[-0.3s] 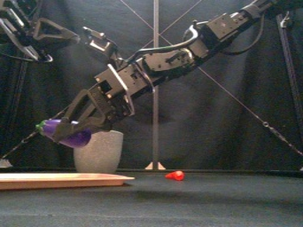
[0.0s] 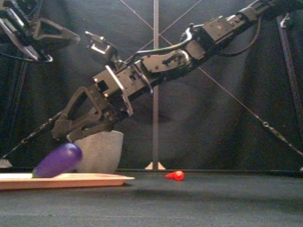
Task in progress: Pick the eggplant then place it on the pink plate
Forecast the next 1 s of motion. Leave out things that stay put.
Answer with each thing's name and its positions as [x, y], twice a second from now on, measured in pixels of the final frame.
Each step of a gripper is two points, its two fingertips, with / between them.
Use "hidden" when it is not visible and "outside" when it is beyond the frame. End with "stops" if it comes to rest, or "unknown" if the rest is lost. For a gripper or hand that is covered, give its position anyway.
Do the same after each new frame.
purple eggplant: [58, 162] [27, 167] [7, 166]
right gripper: [54, 137]/[69, 139] [107, 89]/[113, 97] [174, 41]/[171, 58]

